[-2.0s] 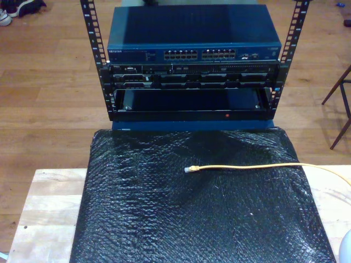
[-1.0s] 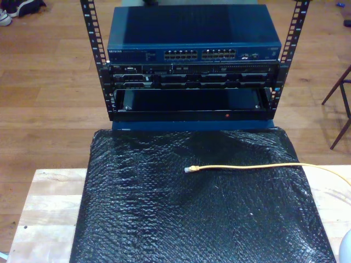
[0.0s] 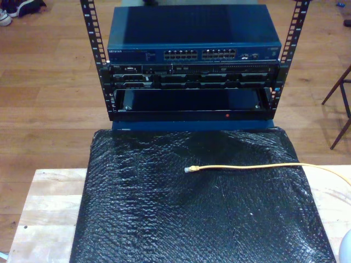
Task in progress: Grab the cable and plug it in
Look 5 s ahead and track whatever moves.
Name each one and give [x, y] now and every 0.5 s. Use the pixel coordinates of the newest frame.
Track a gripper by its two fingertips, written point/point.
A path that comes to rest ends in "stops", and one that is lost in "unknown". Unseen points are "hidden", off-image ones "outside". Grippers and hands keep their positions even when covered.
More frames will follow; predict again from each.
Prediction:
robot's left gripper: outside outside outside outside outside outside outside outside [52, 259]/outside [61, 254]/outside [62, 253]/outside
robot's right gripper: outside outside outside outside outside outside outside outside outside [301, 156]/[298, 123] [256, 161]/[252, 129]

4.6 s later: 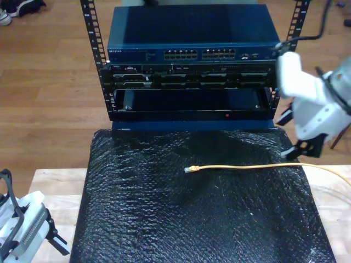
robot's left gripper: [63, 254]/outside [65, 253]/outside [74, 247]/outside [75, 244]/outside stops
robot's right gripper: [288, 158]/[284, 126] [253, 161]/[249, 129] [235, 165]/[229, 135] [219, 169]/[213, 141] [203, 178]/[196, 151] [208, 177]/[202, 151] [201, 180]/[195, 153] [203, 183]/[198, 156] [204, 179]/[200, 159] [207, 176]/[203, 159] [206, 175]/[204, 160]

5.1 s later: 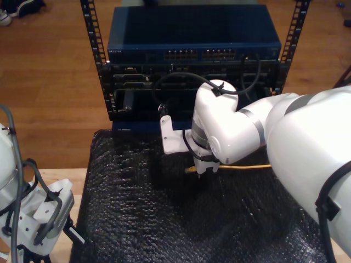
yellow ethernet cable: [270, 165] [270, 165] [270, 165] [270, 165] [273, 166] [279, 170] [282, 177] [283, 179] [281, 182] [281, 180] [278, 176]
robot's left gripper: [77, 244]/outside [77, 245]/outside [77, 245]/outside [77, 245]/outside [78, 242]/outside [94, 205]/[82, 240] [142, 169]/[133, 202] [168, 150]/[159, 181] [171, 145]/[163, 177] [170, 143]/[162, 175] [169, 132]/[163, 165]
robot's right gripper: [207, 176]/[204, 161] [206, 174]/[204, 163] [204, 172]/[203, 165] [205, 171]/[204, 167] [213, 162]/[213, 158] [229, 165]/[229, 160] [235, 166]/[235, 161] [232, 160]/[232, 156] [221, 160]/[221, 156] [201, 158]/[201, 153] [194, 154]/[194, 149]

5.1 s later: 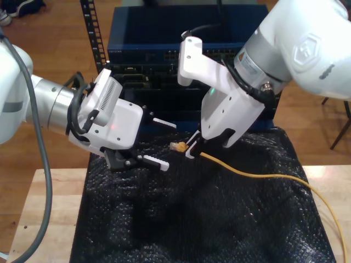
yellow ethernet cable: [277, 176] [274, 173] [274, 173] [273, 174] [273, 174] [273, 174] [273, 174] [273, 174] [274, 176] [274, 177] [272, 181]
robot's left gripper: [171, 132]/[163, 166] [172, 133]/[165, 164] [165, 133]/[161, 157] [166, 135]/[163, 153] [166, 137]/[164, 152] [167, 140]/[165, 152] [168, 143]/[166, 152] [169, 147]/[168, 151] [170, 151]/[169, 154] [170, 149]/[169, 152] [171, 148]/[170, 151]
robot's right gripper: [193, 153]/[194, 148] [191, 149]/[191, 144] [190, 150]/[191, 145] [189, 151]/[189, 146] [189, 151]/[189, 146] [188, 150]/[189, 146] [189, 151]/[189, 146] [189, 151]/[189, 146] [190, 154]/[191, 140] [197, 153]/[194, 115] [202, 150]/[197, 109]

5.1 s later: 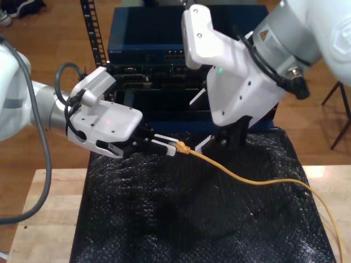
yellow ethernet cable: [271, 182] [270, 183] [269, 184] [265, 182] [260, 176] [257, 172] [255, 172] [255, 173] [253, 170] stops
robot's left gripper: [172, 149]/[171, 152] [172, 147]/[171, 149] [171, 145]/[170, 147] [170, 139]/[168, 141] [165, 138]/[163, 139] [162, 127]/[159, 128] [161, 128]/[158, 129] [160, 129]/[156, 130] [158, 130]/[154, 130] [157, 130]/[153, 131] [157, 126]/[153, 126]
robot's right gripper: [203, 148]/[198, 106] [217, 135]/[213, 86] [204, 137]/[197, 84] [190, 149]/[183, 96] [188, 150]/[178, 97] [190, 151]/[181, 97] [190, 141]/[183, 88] [182, 144]/[174, 91] [178, 141]/[171, 96] [178, 133]/[174, 98] [174, 136]/[169, 104]

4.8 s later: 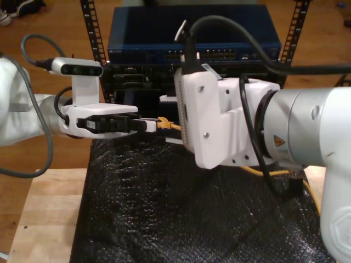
yellow ethernet cable: [252, 171] [251, 167] [250, 168] [251, 167] [251, 165] [251, 165] [252, 164] [253, 161] stops
robot's left gripper: [156, 130]/[152, 131] [157, 124]/[153, 125] [155, 125]/[151, 125] [155, 125]/[151, 126] [155, 125]/[151, 125] [155, 125]/[151, 126] [155, 125]/[151, 126] [155, 125]/[151, 126] [155, 125]/[151, 126] [161, 124]/[133, 126] [164, 122]/[132, 125]
robot's right gripper: [175, 136]/[170, 102] [173, 136]/[169, 105] [173, 132]/[169, 105] [173, 129]/[170, 106] [172, 127]/[170, 107] [173, 127]/[170, 108] [173, 127]/[170, 108] [172, 125]/[170, 110] [172, 124]/[171, 117] [172, 124]/[171, 117] [172, 118]/[172, 112]

